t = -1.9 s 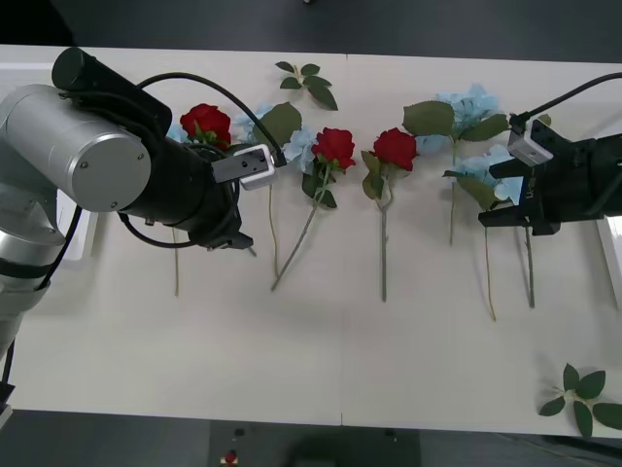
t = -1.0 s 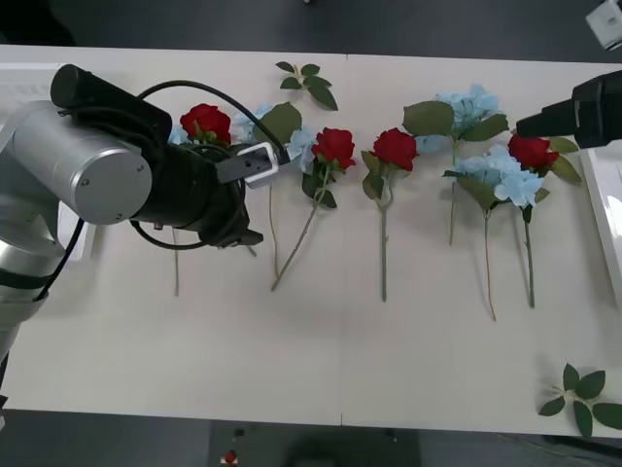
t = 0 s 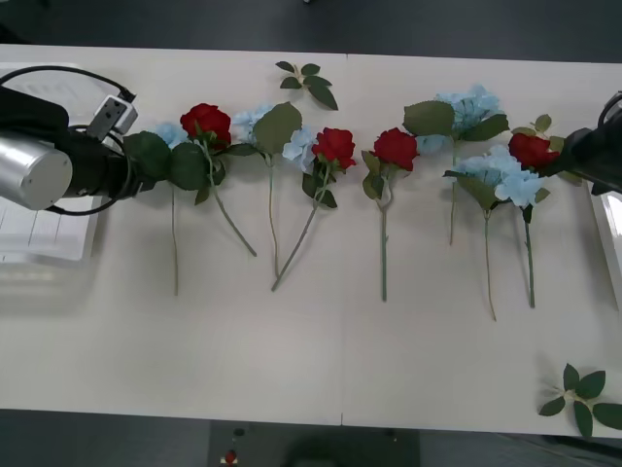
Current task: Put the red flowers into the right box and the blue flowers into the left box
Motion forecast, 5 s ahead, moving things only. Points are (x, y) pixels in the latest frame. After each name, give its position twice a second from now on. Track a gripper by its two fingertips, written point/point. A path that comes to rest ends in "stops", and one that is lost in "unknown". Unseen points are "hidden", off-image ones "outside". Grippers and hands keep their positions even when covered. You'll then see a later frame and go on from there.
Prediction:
red rose: (531, 193) (529, 193) (528, 193) (528, 193) (518, 187) (531, 175) (599, 146) hidden hidden hidden hidden
blue hydrangea: (170, 177) (170, 177) (170, 177) (170, 177) (170, 177) (169, 174) (168, 175) (158, 167) (122, 121) (85, 75) (52, 42)
blue hydrangea: (494, 197) (489, 197) (484, 197) (485, 198) (476, 195) (476, 194) (482, 196) stops
robot's left gripper: (151, 181)/(104, 157) (176, 172)/(128, 164) (164, 176)/(115, 177) (167, 190)/(118, 193) (196, 204)/(148, 207) (197, 189)/(151, 190) (184, 189)/(166, 189) (172, 192)/(172, 192) (131, 175)/(131, 175) (49, 105)/(49, 105) (57, 82)/(56, 82)
robot's right gripper: (552, 173)/(593, 190) (546, 203)/(589, 211) (508, 210)/(549, 212) (509, 224)/(549, 227) (501, 219)/(509, 220) (510, 210)/(510, 210) (620, 155)/outside outside outside outside outside

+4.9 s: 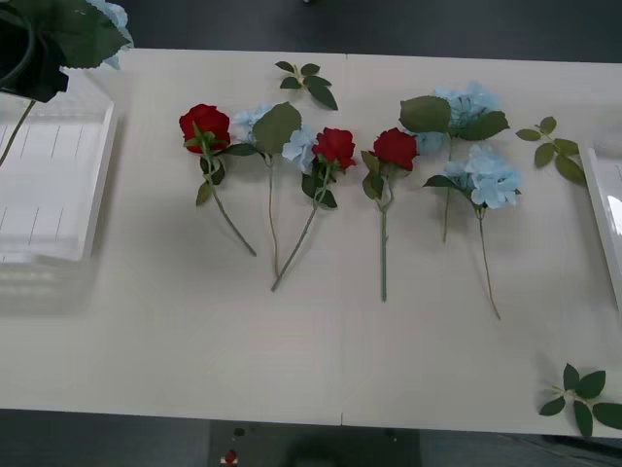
blue hydrangea: (56, 39) (34, 53) (26, 35) (2, 19) (14, 79) (25, 128) (32, 137) (40, 145) stops
robot's left gripper: (59, 82)/(59, 82) (35, 94)/(35, 94) (35, 57)/(35, 57) outside outside outside outside (56, 62)/(29, 95) (139, 99)/(109, 122) (173, 106)/(140, 123) (190, 125)/(155, 138)
robot's right gripper: outside outside (587, 194)/outside (542, 223)/(577, 228) (504, 253)/(542, 246) (464, 249)/(503, 248) (446, 242)/(485, 244) (463, 239)/(491, 240) (487, 252)/(519, 252) (475, 262)/(510, 263) (474, 263)/(509, 263)

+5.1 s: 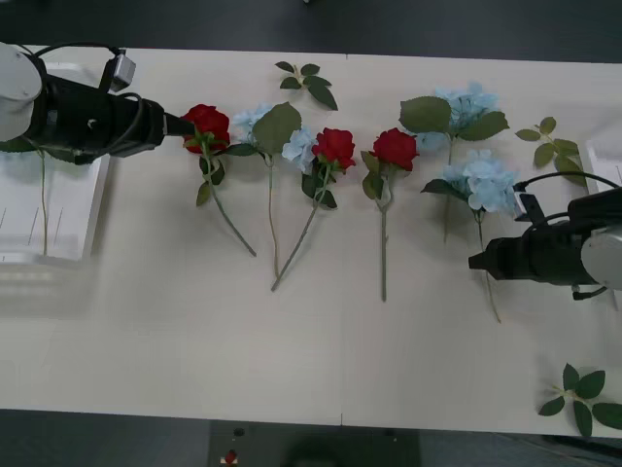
blue hydrangea: (478, 199) (471, 197) (471, 197) (535, 115) (545, 56) (472, 29) (435, 24) (478, 45) (575, 86) (558, 143) (543, 185)
red rose: (211, 159) (211, 159) (211, 159) (208, 160) (207, 161) (208, 163) (180, 121) (156, 88) (135, 60) (187, 53) (233, 52)
robot's left gripper: (191, 130)/(156, 143) (219, 147)/(183, 157) (229, 161)/(192, 169) (221, 163)/(196, 168) (208, 166)/(207, 166) (207, 171)/(207, 171) (186, 143)/(185, 143) (133, 73)/(133, 73) (128, 52)/(128, 52) (189, 31)/(189, 31) (227, 41)/(227, 41)
robot's right gripper: (473, 263)/(508, 263) (463, 246)/(488, 245) (482, 246)/(482, 246) (544, 185)/(545, 185) (534, 111)/(535, 111) (449, 99)/(450, 100) (427, 74)/(428, 74) (392, 116)/(393, 116) (582, 158)/(582, 158) (581, 218)/(581, 218) (558, 231)/(570, 230)

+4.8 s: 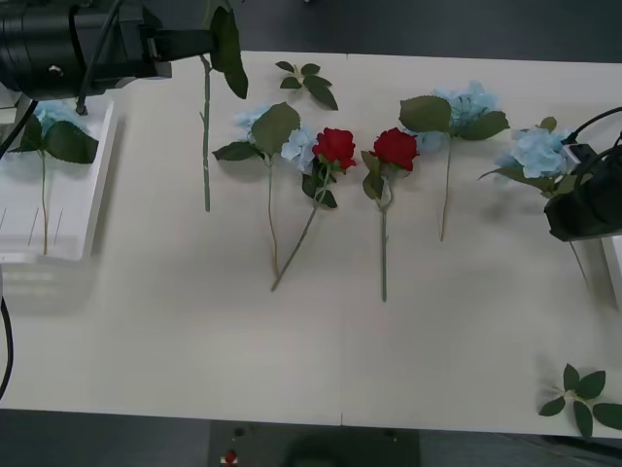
blue hydrangea: (547, 177) (536, 197) (529, 208) stops
red rose: (219, 49) (254, 58) (283, 65) (304, 69) (324, 73) (332, 75) (334, 74) (336, 72) hidden hidden hidden
robot's left gripper: (212, 37)/(212, 37) (250, 62)/(250, 62) (284, 61)/(284, 61) (310, 74)/(310, 74) (330, 84)/(330, 84) (330, 84)/(330, 84) (330, 84)/(330, 84) (334, 84)/(326, 84) (334, 72)/(325, 75) (223, 67)/(216, 68) (170, 129)/(149, 121)
robot's right gripper: (562, 231)/(562, 231) (540, 228)/(581, 224) (566, 118)/(588, 128) (426, 202)/(447, 202) (330, 198)/(359, 198) (301, 165)/(330, 174) (312, 167)/(316, 168) (314, 167)/(314, 167) (459, 162)/(460, 162) outside outside

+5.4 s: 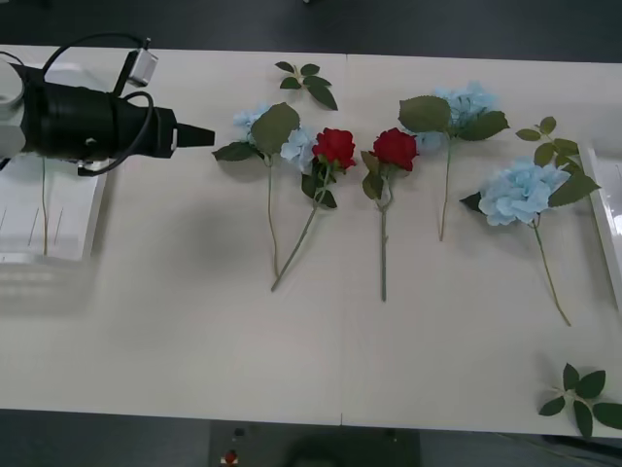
blue hydrangea: (529, 208) (529, 208) (529, 208) (529, 208) (529, 208) (529, 208) (528, 202) (525, 184) (560, 80) (533, 24) (438, 37)
blue hydrangea: (270, 158) (270, 158) (270, 158) (270, 158) (269, 158) (267, 159) (264, 159) (261, 159) (231, 128) (162, 81) (66, 28)
robot's left gripper: (211, 137)/(183, 134) (249, 152)/(215, 154) (266, 169)/(229, 168) (293, 171)/(255, 168) (291, 180)/(253, 172) (275, 178)/(252, 172) (262, 175)/(262, 175) (260, 179)/(260, 179) (229, 154)/(229, 154) (161, 90)/(161, 90) (69, 25)/(69, 25)
robot's right gripper: outside outside outside (590, 218)/outside (529, 251)/(561, 240) (517, 259)/(551, 255) (534, 253)/(546, 250) (538, 231)/(538, 231) (614, 122)/(614, 122) (486, 96)/(486, 96) (403, 105)/(403, 105)

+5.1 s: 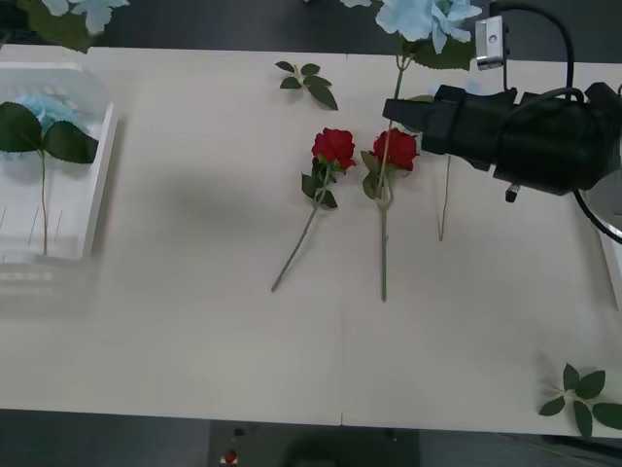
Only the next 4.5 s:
blue hydrangea: (413, 41) (366, 34) (341, 24) (348, 12) (356, 20) (362, 25) stops
blue hydrangea: (41, 14) hidden hidden (3, 99) (4, 108) (8, 128) (8, 136) stops
robot's left gripper: (27, 23)/(27, 23) outside outside outside outside outside (23, 148)/outside outside (35, 65)/(1, 78) (128, 41)/(120, 69)
robot's right gripper: (387, 105)/(387, 105) (305, 86)/(305, 86) (305, 61)/(306, 62) (317, 63)/(317, 64) (331, 82)/(331, 82) stops

